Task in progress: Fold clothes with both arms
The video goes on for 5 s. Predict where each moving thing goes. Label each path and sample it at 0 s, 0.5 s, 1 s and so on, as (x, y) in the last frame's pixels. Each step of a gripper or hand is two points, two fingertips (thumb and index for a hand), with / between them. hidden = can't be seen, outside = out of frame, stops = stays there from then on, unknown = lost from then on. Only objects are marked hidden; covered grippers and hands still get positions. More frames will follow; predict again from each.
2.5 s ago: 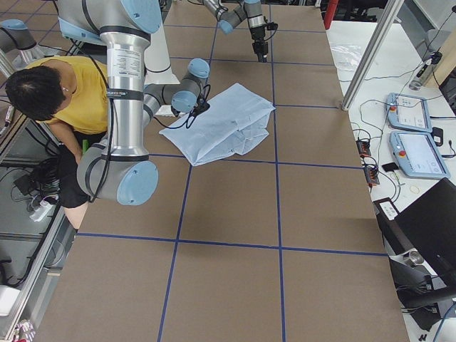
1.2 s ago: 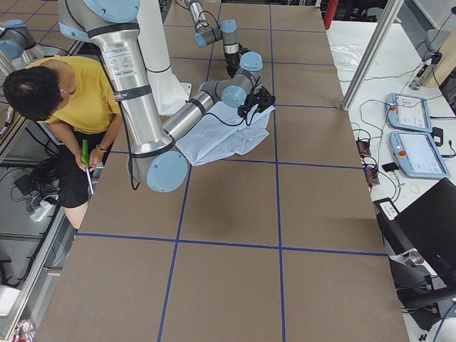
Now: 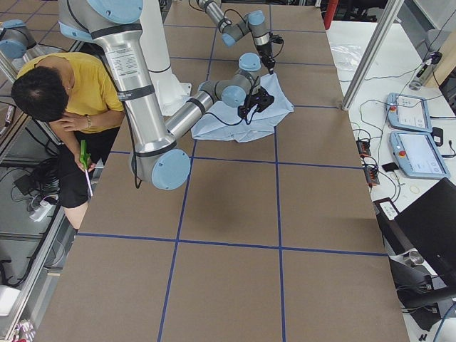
light blue shirt: (246, 113) (251, 108) (256, 104) stops
robot's left gripper: (266, 75)/(266, 75) (295, 75)/(296, 75) (298, 72)/(303, 73) (291, 55)/(296, 55) (289, 51)/(293, 50) (289, 51)/(293, 50) (289, 51)/(293, 50) (290, 49)/(294, 49) stops
robot's right gripper: (259, 109)/(246, 119) (258, 104)/(245, 115) (251, 99)/(241, 111) (231, 101)/(227, 113) (218, 104)/(220, 114) (219, 109)/(223, 118) (221, 120)/(226, 129) (223, 126)/(228, 135) (226, 110)/(224, 121) (218, 102)/(207, 112) (217, 103)/(204, 110)

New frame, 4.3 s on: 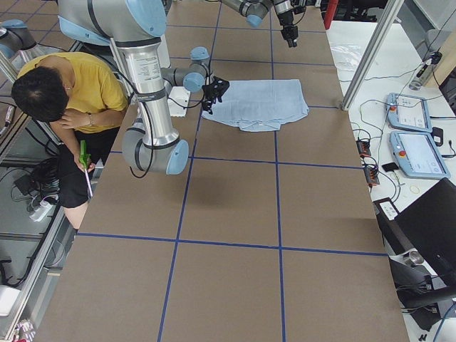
hand on the right: (63, 113)/(56, 119) (63, 113)/(55, 120) (62, 114)/(55, 120) (62, 113)/(55, 119) (62, 112)/(55, 118) (63, 110)/(57, 117) (63, 110)/(58, 116) (70, 126)/(67, 132) (80, 149)/(79, 156) (87, 167)/(87, 174) (83, 167)/(83, 173)
robot's right gripper: (221, 104)/(214, 115) (217, 102)/(204, 110) (217, 105)/(204, 112) (216, 107)/(203, 113) (215, 109)/(202, 115) (212, 110)/(207, 112) (209, 111)/(209, 111) (212, 110)/(204, 114) (212, 111)/(202, 115) (210, 112)/(203, 115) (207, 113)/(207, 113)

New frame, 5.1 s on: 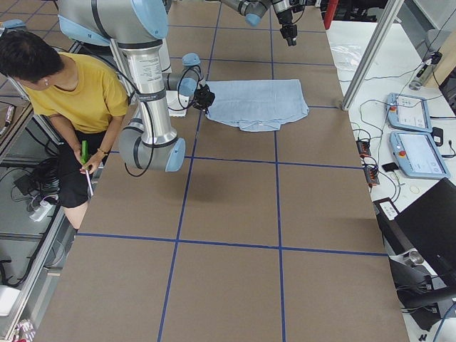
green-handled grabber stick: (88, 177) (88, 179) (88, 181) (88, 182) (88, 182) (88, 182) (87, 182) (87, 183) (86, 186) (85, 188) (84, 192)
robot's left gripper: (290, 46)/(294, 46) (289, 45)/(293, 45) (277, 48)/(281, 47) (246, 63)/(251, 63) (220, 76)/(225, 77) (208, 80)/(213, 82) (205, 81)/(210, 83) (205, 82)/(209, 83) (205, 83)/(208, 83) (207, 82)/(207, 82) (205, 72)/(205, 72)
robot's right gripper: (208, 113)/(207, 113) (211, 111)/(211, 111) (210, 109)/(210, 109) (208, 109)/(208, 109) (209, 109)/(208, 109) (209, 109)/(209, 109) (209, 108)/(209, 108) (209, 108)/(209, 108) (209, 108)/(209, 108) (209, 108)/(209, 108) (208, 102)/(208, 102)

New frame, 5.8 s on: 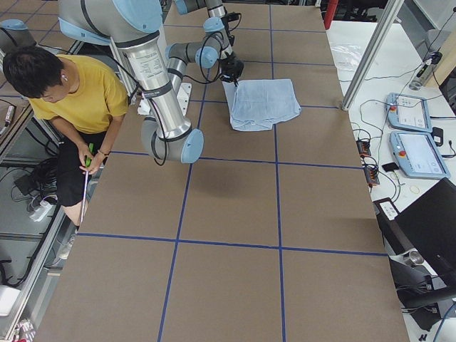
light blue shirt: (259, 102) (265, 101) (269, 100) (274, 100) stops
robot's left gripper: (227, 57)/(227, 57) (258, 56)/(258, 56) (286, 63)/(286, 63) (296, 69)/(296, 69) (298, 71)/(299, 71) (298, 64)/(306, 66) (291, 52)/(295, 56) (288, 18)/(286, 24) outside/(277, 5) outside outside
robot's right gripper: (233, 86)/(233, 86) (263, 86)/(263, 86) (285, 91)/(285, 91) (294, 98)/(294, 98) (301, 100)/(297, 103) (313, 96)/(302, 106) (312, 115)/(306, 128) (316, 139)/(312, 156) (306, 166)/(307, 185) (282, 181)/(283, 203) (275, 179)/(276, 201)

